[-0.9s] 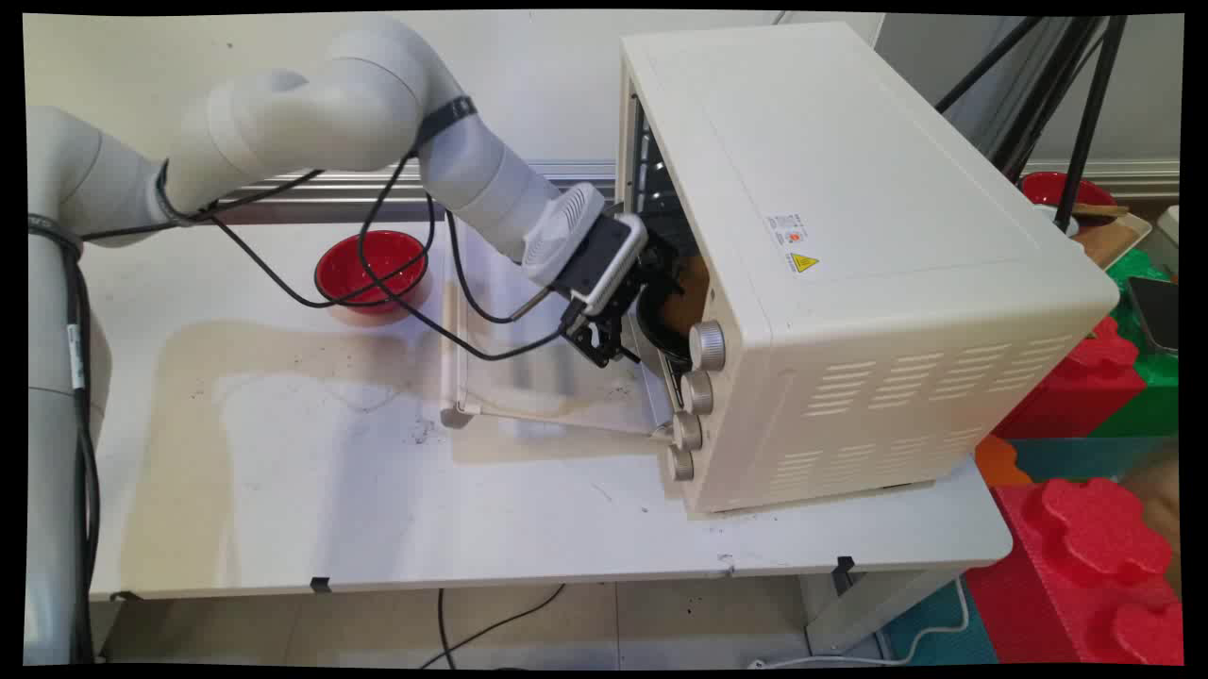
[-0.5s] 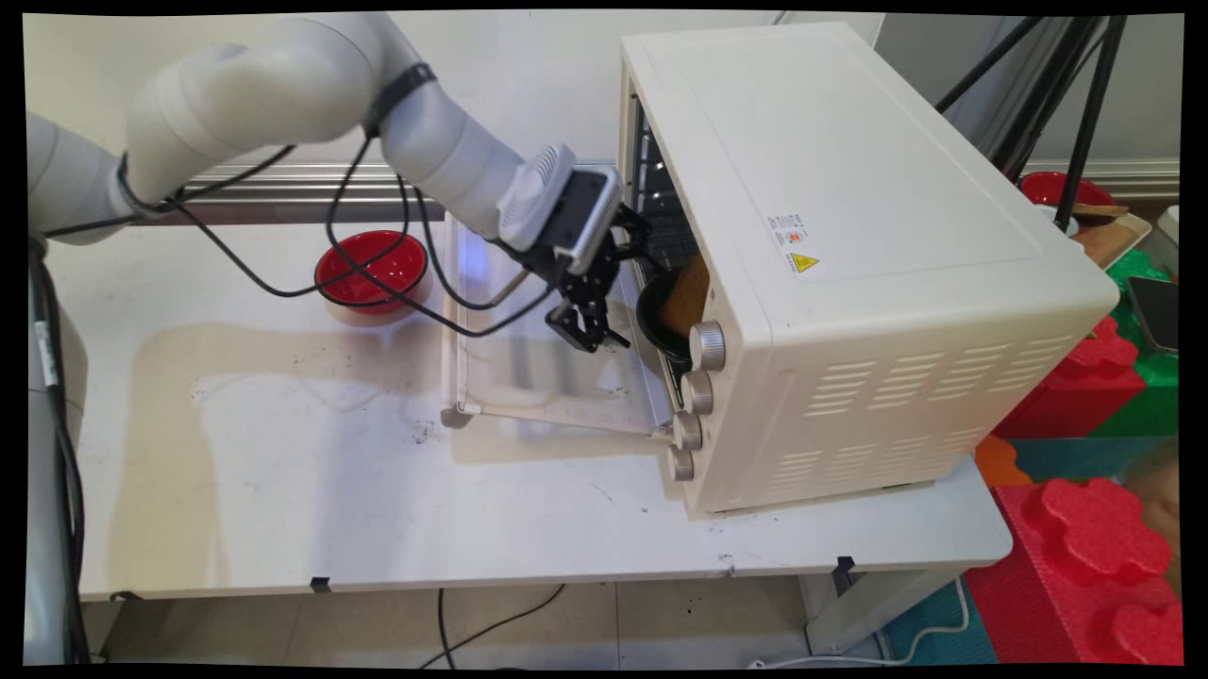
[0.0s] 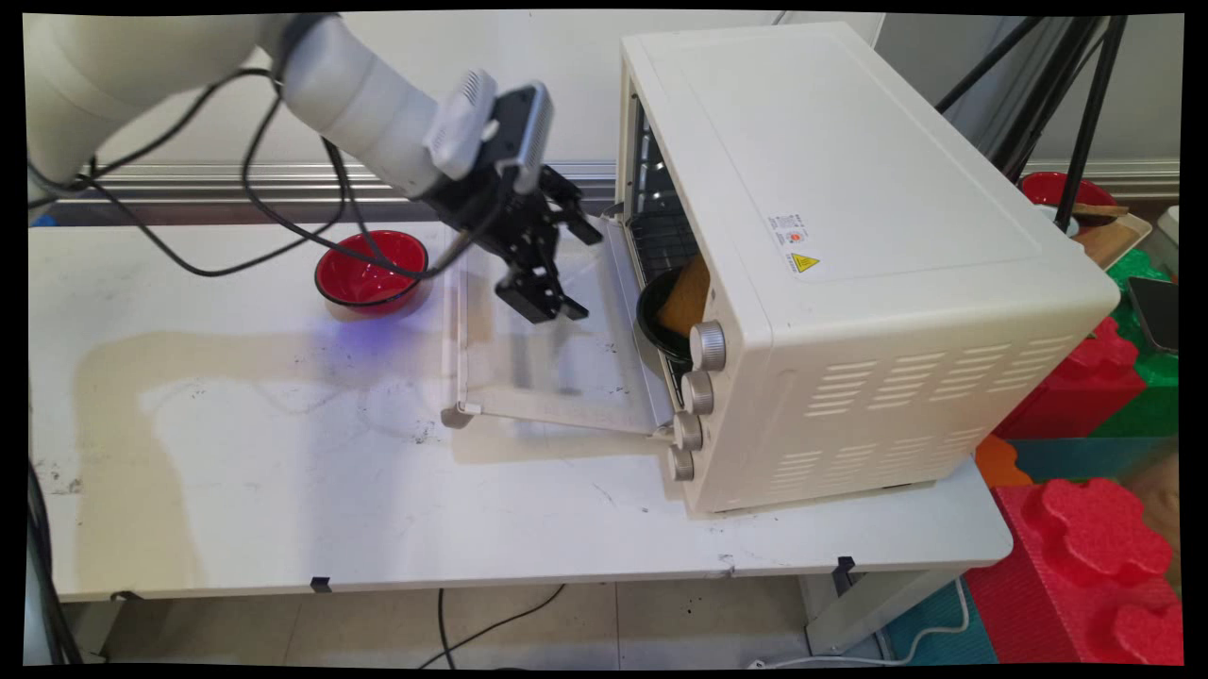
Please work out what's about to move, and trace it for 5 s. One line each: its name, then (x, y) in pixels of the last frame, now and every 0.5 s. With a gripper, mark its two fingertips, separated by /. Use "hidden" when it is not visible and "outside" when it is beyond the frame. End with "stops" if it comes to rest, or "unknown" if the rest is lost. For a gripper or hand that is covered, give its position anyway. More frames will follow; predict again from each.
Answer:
glass oven door: (546, 311) (546, 311) (546, 311) (546, 311) (546, 311) (546, 311) (546, 311) (546, 311) (546, 311) (554, 304) (557, 287)
black robot gripper: (597, 240)/(581, 315) (520, 222)/(515, 292) (444, 234)/(440, 301) (401, 260)/(395, 327) (366, 287)/(359, 350) (379, 321)/(373, 360) (391, 355)/(387, 369) (420, 367)/(415, 375) (442, 368)/(438, 375) (466, 352)/(463, 359) (489, 317)/(485, 324)

